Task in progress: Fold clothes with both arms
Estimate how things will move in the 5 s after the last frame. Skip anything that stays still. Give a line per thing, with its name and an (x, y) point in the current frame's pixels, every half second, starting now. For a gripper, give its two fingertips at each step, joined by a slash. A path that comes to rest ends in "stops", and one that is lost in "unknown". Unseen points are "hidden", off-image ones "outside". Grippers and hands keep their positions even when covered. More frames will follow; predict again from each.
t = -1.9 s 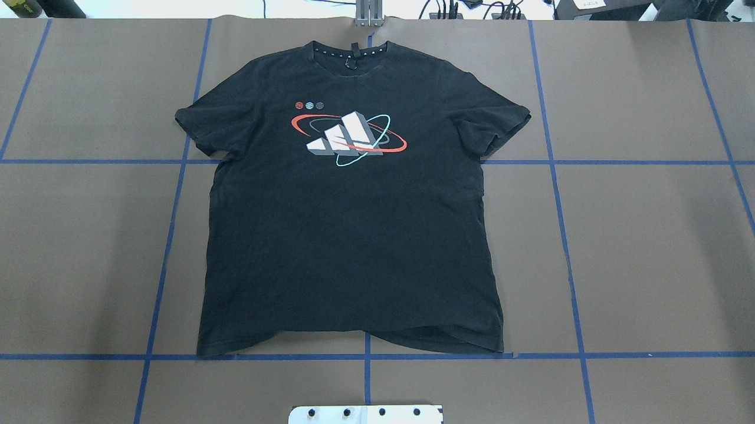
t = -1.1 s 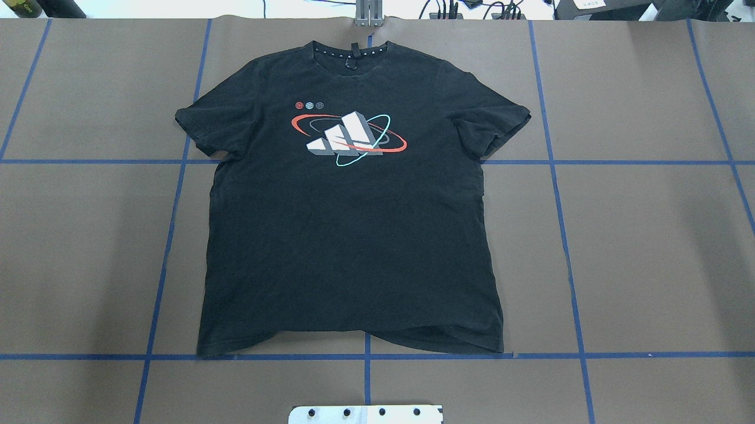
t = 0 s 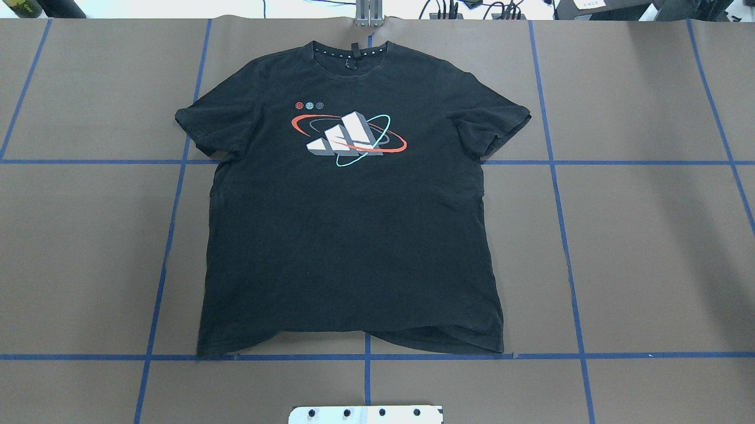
robot's left gripper: outside outside outside/(14, 34) outside/(19, 38) stops
robot's right gripper: outside outside (622, 75)/(664, 71) (541, 84)/(579, 85) (510, 96)/(544, 98) (504, 105)/(530, 106) (508, 109)/(526, 110) (512, 102)/(513, 102) (487, 87)/(488, 87) (426, 78)/(427, 78) (402, 89)/(402, 89)

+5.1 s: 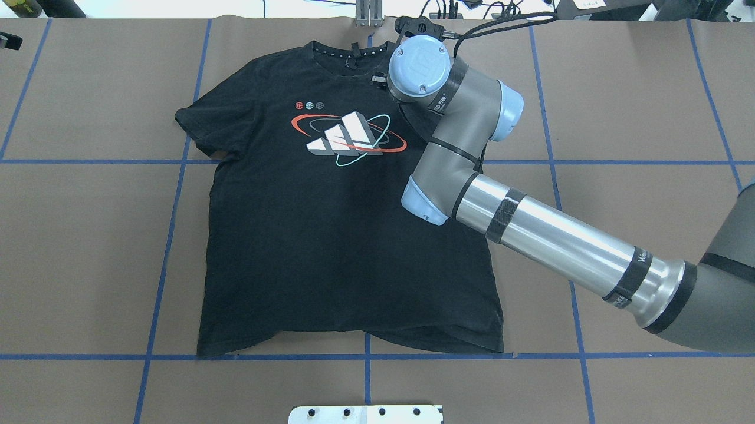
robot's left gripper: outside/(19, 43) outside/(20, 44) (15, 23)/(53, 47) (101, 44)/(141, 53) (147, 68)/(185, 74) (162, 93)/(197, 95) (171, 103)/(199, 105) (172, 106)/(194, 108) (175, 107)/(193, 109) (176, 109)/(192, 110) (172, 112)/(189, 114)
robot's right gripper: (399, 90)/(400, 90) (390, 89)/(392, 90) (379, 70)/(413, 77) (454, 65)/(501, 67) (556, 77)/(604, 71) (605, 87)/(652, 79) stops

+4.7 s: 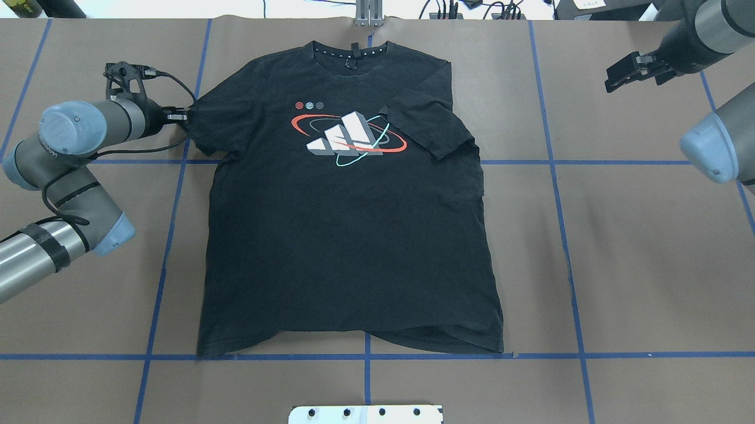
robot's left gripper: (174, 111)/(190, 112) (173, 113)/(190, 114) (183, 115)/(186, 115) (191, 113)/(191, 113) (213, 95)/(214, 95) (264, 91)/(265, 91) (300, 99)/(301, 99) (294, 97)/(310, 96) (252, 107)/(293, 111) (216, 153)/(258, 160) (180, 229)/(220, 240)
robot's right gripper: (608, 87)/(654, 80) (608, 88)/(654, 80) (608, 88)/(654, 81) (607, 88)/(653, 80) (606, 86)/(653, 79) (606, 86)/(652, 79) (605, 85)/(651, 79) (601, 84)/(648, 79) (569, 95)/(617, 96) (531, 174)/(580, 179) (502, 265)/(552, 270)

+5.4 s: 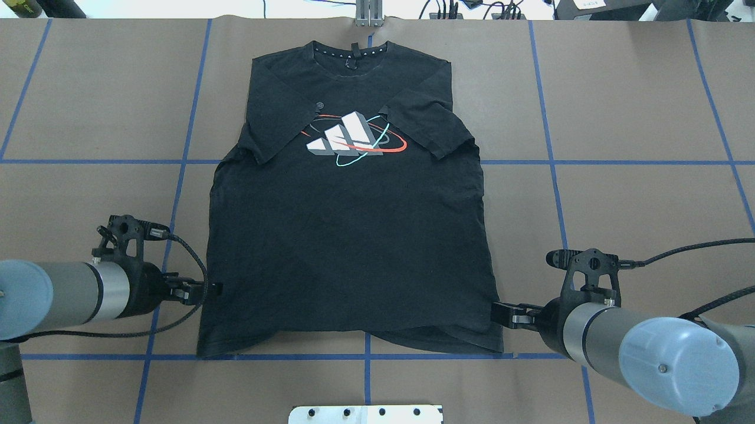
robot's left gripper: (179, 277)/(220, 287) (183, 326)/(225, 333) (189, 343)/(224, 349) (197, 346)/(221, 350) (203, 347)/(215, 349) (202, 347)/(212, 348) (205, 347)/(206, 347) (207, 347)/(208, 347) (208, 346)/(208, 346) (208, 338)/(208, 338) (208, 335)/(208, 335)
robot's right gripper: (498, 306)/(548, 311) (497, 313)/(547, 317) (496, 312)/(546, 316) (496, 312)/(546, 316) (496, 312)/(546, 316) (496, 312)/(546, 316) (497, 312)/(547, 316) (495, 313)/(544, 317) (490, 325)/(534, 330) (489, 341)/(521, 345) (485, 348)/(509, 350)

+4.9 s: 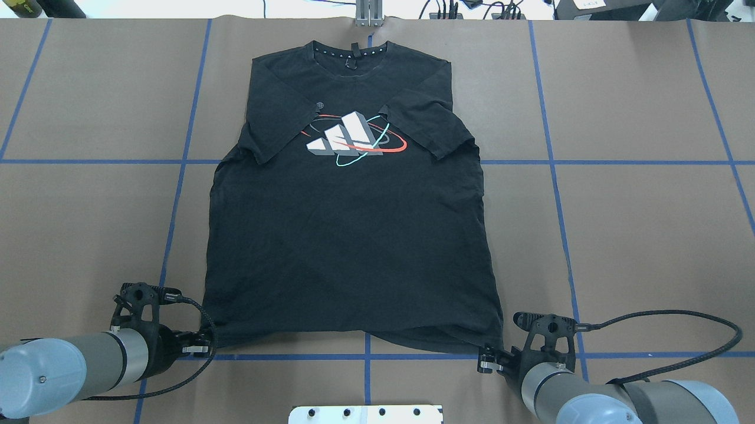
black printed t-shirt: (350, 204) (350, 204) (350, 204) (350, 204) (351, 222) (356, 263) (360, 287) (363, 251) (365, 222) (366, 210) (369, 205)
robot's left gripper: (208, 335)/(208, 335) (208, 336)/(208, 336) (208, 336)/(209, 336) (201, 339)/(202, 339) (172, 321)/(173, 321) (142, 355)/(143, 355) (155, 383)/(155, 383) (223, 264)/(223, 265) (204, 168)/(205, 168) (211, 118)/(212, 119) (243, 95)/(243, 95)
robot's right gripper: (486, 347)/(510, 350) (484, 348)/(505, 351) (494, 347)/(495, 347) (492, 330)/(493, 330) (513, 321)/(514, 321) outside outside (521, 305)/(522, 305) (525, 231)/(527, 232) (522, 182)/(523, 183) (518, 152)/(519, 152)

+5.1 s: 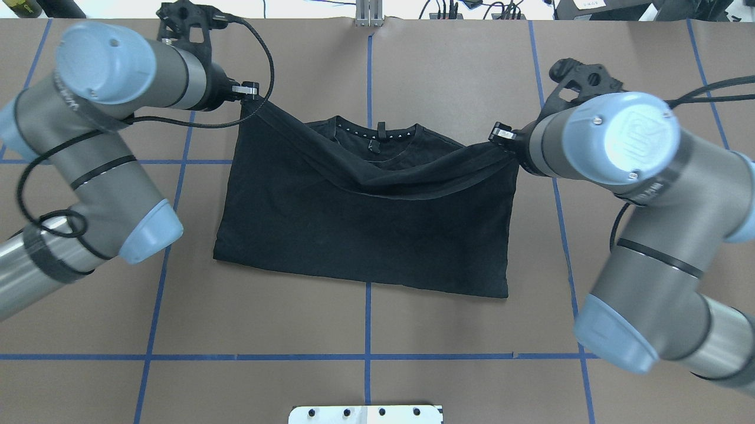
robot's left gripper: (245, 94)/(245, 94) (257, 95)/(258, 95) (253, 101)/(254, 101) (252, 103)/(252, 103) (250, 97)/(263, 100) (215, 120)/(252, 133) (194, 174)/(229, 189) (210, 228)/(243, 241) (224, 243)/(246, 252) (223, 245)/(244, 253) (231, 243)/(232, 243)
robot's right gripper: (514, 151)/(515, 151) (512, 146)/(513, 147) (520, 151)/(521, 151) (523, 155)/(524, 155) (511, 143)/(526, 147) (500, 128)/(545, 138) stops

